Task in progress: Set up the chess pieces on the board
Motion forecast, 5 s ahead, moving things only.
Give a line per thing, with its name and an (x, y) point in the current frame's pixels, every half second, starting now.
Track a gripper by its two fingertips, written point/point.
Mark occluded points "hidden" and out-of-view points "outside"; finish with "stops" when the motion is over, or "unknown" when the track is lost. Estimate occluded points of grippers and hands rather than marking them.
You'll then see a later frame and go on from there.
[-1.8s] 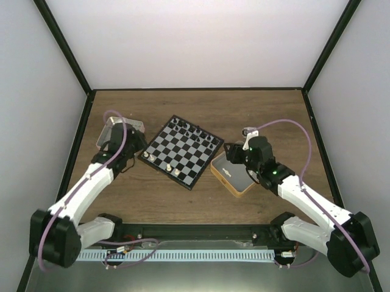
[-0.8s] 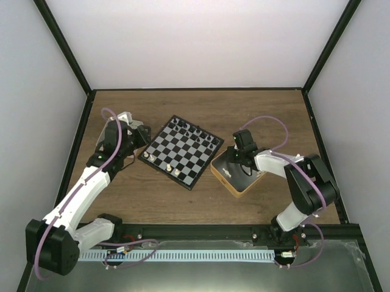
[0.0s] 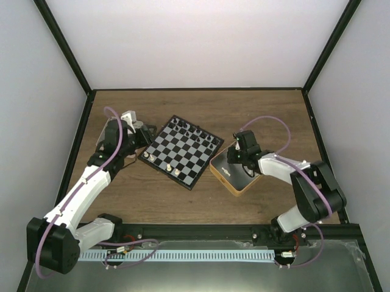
white chess piece: hidden (215, 144) hidden hidden hidden (204, 151) (202, 148) (202, 147) (200, 147) hidden hidden
robot's left gripper: (145, 131)/(156, 127) (182, 143)/(192, 143) (200, 154)/(205, 153) (204, 154)/(205, 154) (204, 154)/(205, 153) (204, 147)/(204, 146) (203, 144)/(203, 144) (202, 144)/(203, 143) (175, 134)/(185, 131) (132, 126)/(151, 122) (130, 128)/(149, 125)
robot's right gripper: (230, 153)/(231, 153) (216, 148)/(217, 148) (205, 157)/(206, 156) (205, 160)/(205, 159) (203, 159)/(207, 155) (208, 152)/(210, 153) (205, 149)/(205, 150) (204, 148)/(204, 148) (201, 146)/(202, 146) (193, 170)/(194, 169) (194, 176)/(195, 175)

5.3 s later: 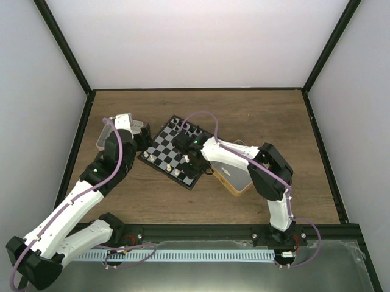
robot's right gripper: (193, 175)/(195, 174) (190, 174)/(195, 171) (193, 159)/(200, 157) (241, 155)/(249, 158) (245, 164)/(253, 166) (249, 170)/(251, 171) (239, 157)/(241, 158) (194, 156)/(196, 156) (186, 168)/(188, 168) (185, 170)/(187, 170) (184, 170)/(188, 169)

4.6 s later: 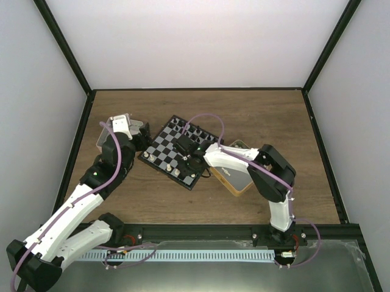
robot's right gripper: (185, 171)/(187, 170) (183, 171)/(189, 169) (186, 150)/(194, 149) (236, 147)/(246, 150) (256, 160)/(260, 161) (255, 162)/(258, 163) (255, 166)/(257, 167) (250, 160)/(252, 161) (208, 145)/(210, 145) (181, 160)/(183, 159) (181, 166)/(183, 165)

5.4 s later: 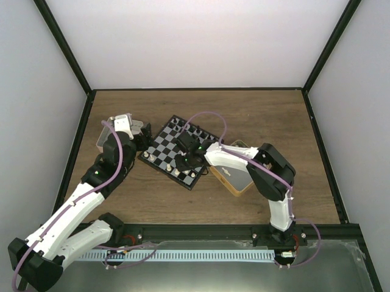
robot's right gripper: (180, 166)/(181, 165) (179, 165)/(182, 164) (178, 157)/(184, 157) (234, 151)/(240, 153) (250, 159)/(254, 162) (250, 160)/(254, 162) (247, 159)/(249, 159) (214, 148)/(216, 149) (193, 162)/(194, 162) (191, 166)/(194, 166) (191, 165)/(194, 165)

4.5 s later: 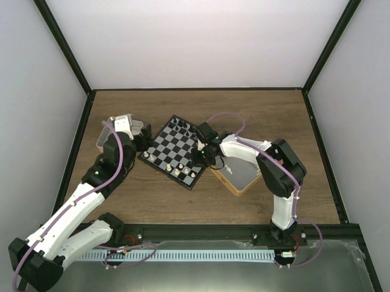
white pawn: hidden (193, 167) hidden hidden hidden hidden (178, 145) (176, 140) hidden hidden (172, 144)
robot's left gripper: (131, 128)/(150, 125) (131, 128)/(150, 125) (131, 128)/(150, 125) (131, 128)/(150, 125) (131, 128)/(150, 125) (140, 128)/(158, 127) (163, 141)/(175, 141) (174, 145)/(179, 143) (175, 142)/(177, 141) (175, 143)/(176, 143) (173, 150)/(173, 150)
robot's right gripper: (191, 166)/(194, 166) (191, 165)/(195, 165) (190, 164)/(195, 164) (191, 164)/(196, 163) (193, 164)/(196, 164) (188, 146)/(191, 147) (180, 142)/(182, 144) (177, 135)/(178, 138) (176, 136)/(177, 139) (175, 138)/(176, 141) (184, 132)/(193, 141)

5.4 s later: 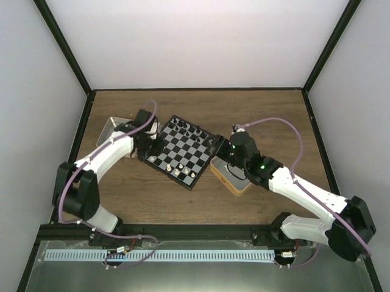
robot's left gripper: (161, 151)/(161, 151) (152, 146)/(153, 146) (149, 149)/(150, 149) (148, 150)/(151, 150) (147, 143)/(153, 143) (151, 130)/(159, 130) (152, 128)/(160, 128) (153, 131)/(161, 131) (153, 132)/(161, 131) (153, 132)/(161, 131) (161, 131)/(169, 130)
robot's right gripper: (207, 138)/(218, 146) (213, 146)/(225, 152) (213, 148)/(226, 154) (213, 148)/(226, 154) (217, 147)/(230, 153) (230, 149)/(240, 154) (224, 159)/(235, 160) (225, 167)/(233, 166) (229, 167)/(234, 167) (230, 169)/(234, 169) (227, 152)/(231, 152)

